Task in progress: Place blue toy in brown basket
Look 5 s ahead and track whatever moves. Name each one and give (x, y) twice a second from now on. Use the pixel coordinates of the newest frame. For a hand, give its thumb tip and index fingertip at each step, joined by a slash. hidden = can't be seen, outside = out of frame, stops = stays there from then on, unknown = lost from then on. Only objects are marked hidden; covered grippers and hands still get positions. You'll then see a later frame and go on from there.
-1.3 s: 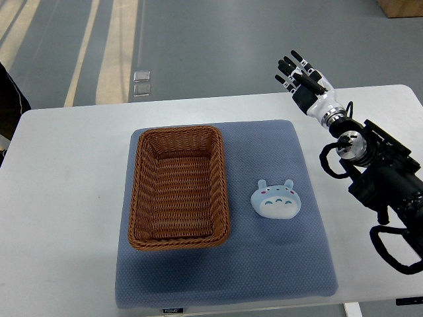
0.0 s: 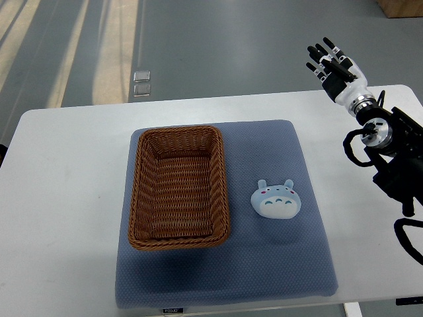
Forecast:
blue plush toy: (276, 201) (276, 201) (276, 201) (276, 201) (276, 201) (276, 204) (276, 210) (276, 209) (262, 171) (216, 143) (175, 162)
five-fingered robot hand: (325, 62)/(325, 39) (321, 86)/(305, 56) (317, 109)/(285, 73) (328, 147)/(287, 120) (304, 180)/(260, 157) (290, 210)/(246, 187) (285, 217)/(252, 192) (282, 214)/(260, 188) (267, 174)/(247, 149) (221, 147)/(202, 119) (179, 166)/(162, 138)

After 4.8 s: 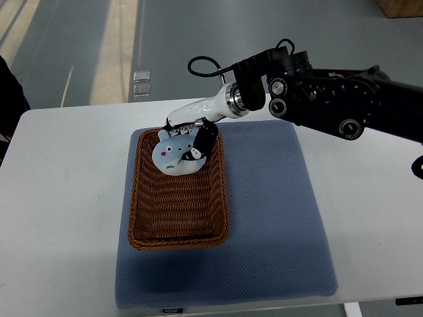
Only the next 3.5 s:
blue plush toy: (179, 153) (170, 176) (167, 176) (166, 172) stops
five-fingered robot hand: (183, 157)/(165, 129) (173, 180)/(158, 152) (174, 173)/(156, 147) (178, 159)/(156, 134) (190, 142)/(166, 118) (236, 112)/(221, 88) (282, 83)/(276, 58) (310, 65)/(309, 40)

